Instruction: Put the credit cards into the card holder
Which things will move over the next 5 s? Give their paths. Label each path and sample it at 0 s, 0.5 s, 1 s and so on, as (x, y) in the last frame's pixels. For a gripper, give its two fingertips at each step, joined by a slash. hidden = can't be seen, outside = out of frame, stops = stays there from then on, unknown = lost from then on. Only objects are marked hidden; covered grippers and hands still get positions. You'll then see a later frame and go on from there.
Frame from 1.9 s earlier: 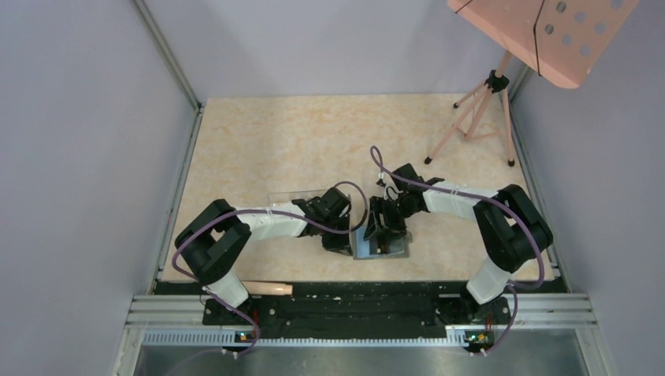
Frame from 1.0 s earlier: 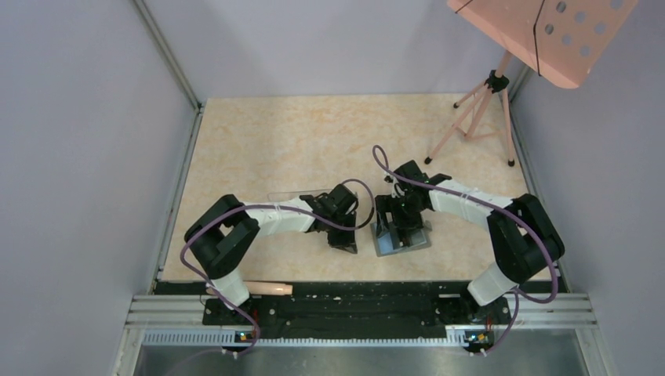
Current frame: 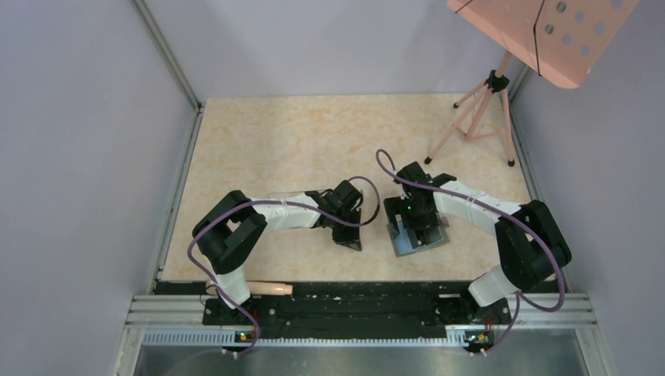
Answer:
grey card holder with blue sleeves: (418, 236) (396, 240) (386, 242) stops
black credit card: (418, 234) (395, 239) (385, 241) (386, 241) (390, 241) (389, 242) (388, 243) (383, 245) stops
robot's right gripper: (394, 236)/(419, 231) (382, 238)/(400, 236) (374, 236)/(383, 237) (366, 237)/(379, 237) (372, 242)/(392, 237) (373, 241)/(394, 235) (378, 239)/(399, 233) (370, 243)/(387, 239) (373, 239)/(389, 236) (395, 224)/(412, 224) (395, 235)/(411, 236)

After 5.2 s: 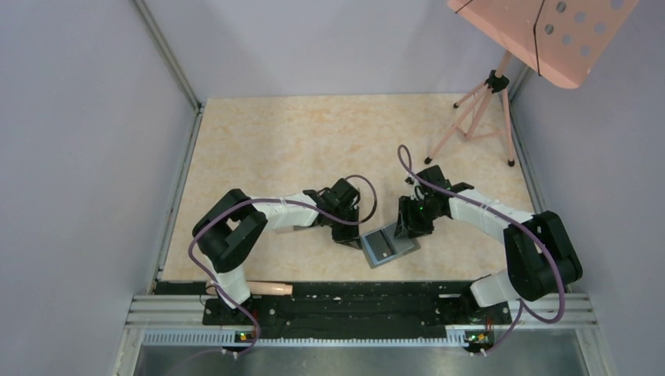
grey card holder with blue sleeves: (390, 244) (390, 244) (391, 244) (394, 243) (394, 243) (385, 243) (382, 243) (378, 244) stops
black credit card: (380, 246) (380, 246) (381, 245) (383, 244) (383, 243) (375, 243) (371, 243) (368, 243) stops
robot's left gripper: (361, 247)/(361, 247) (361, 247)/(361, 247) (362, 247)/(362, 247) (365, 243)/(365, 243) (363, 239)/(371, 239) (369, 240)/(377, 239) (362, 240)/(370, 239) (360, 240)/(369, 238) (356, 237)/(367, 236) stops
robot's right gripper: (396, 236)/(406, 236) (397, 238)/(403, 238) (397, 230)/(412, 230) (393, 232)/(406, 231) (393, 245)/(396, 245) (386, 246)/(386, 246) (382, 246)/(383, 246) (376, 246)/(379, 247) stops

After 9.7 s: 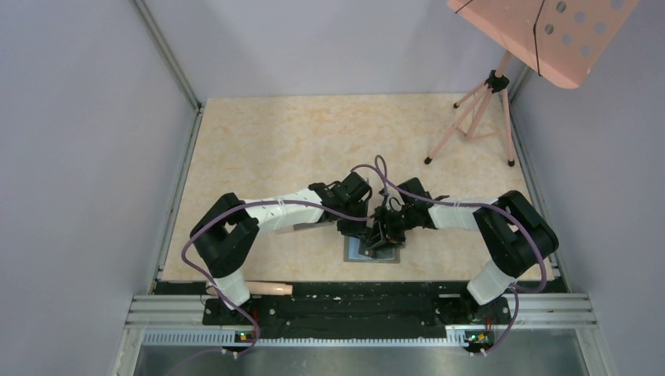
robot's left gripper: (362, 237)/(366, 237) (365, 233)/(365, 233) (371, 235)/(380, 234) (385, 241)/(396, 240) (357, 212)/(367, 208) (306, 207)/(316, 202) (308, 216)/(319, 212) (319, 216)/(329, 213) (319, 216)/(324, 214) (318, 215)/(324, 215) (319, 216)/(319, 216)
robot's right gripper: (366, 248)/(373, 250) (368, 243)/(383, 244) (388, 221)/(403, 225) (391, 220)/(407, 226) (377, 214)/(391, 218) (339, 207)/(354, 210) (324, 211)/(337, 214) (324, 221)/(336, 224) stops

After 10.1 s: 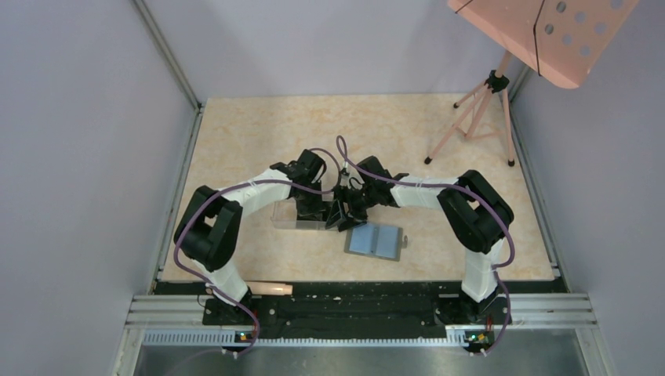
black credit card: (315, 212) (315, 212) (315, 211) (316, 211) (316, 210) (317, 210) (316, 209) (322, 205) (344, 194) (359, 192) (364, 198)
robot's left gripper: (321, 219)/(322, 219) (321, 219)/(321, 219) (323, 216)/(323, 216) (322, 217)/(322, 217) (322, 218)/(324, 218) (329, 212)/(331, 212) (329, 213)/(329, 213) (332, 206)/(332, 206) (338, 195)/(338, 195) (353, 196)/(353, 196) (350, 202)/(355, 200)
robot's right gripper: (326, 227)/(338, 230) (326, 228)/(338, 230) (326, 228)/(338, 230) (326, 228)/(338, 230) (326, 228)/(338, 230) (326, 228)/(338, 230) (327, 228)/(338, 230) (341, 201)/(353, 204) (365, 196)/(372, 201) (365, 190)/(365, 193) (366, 196)/(366, 196)

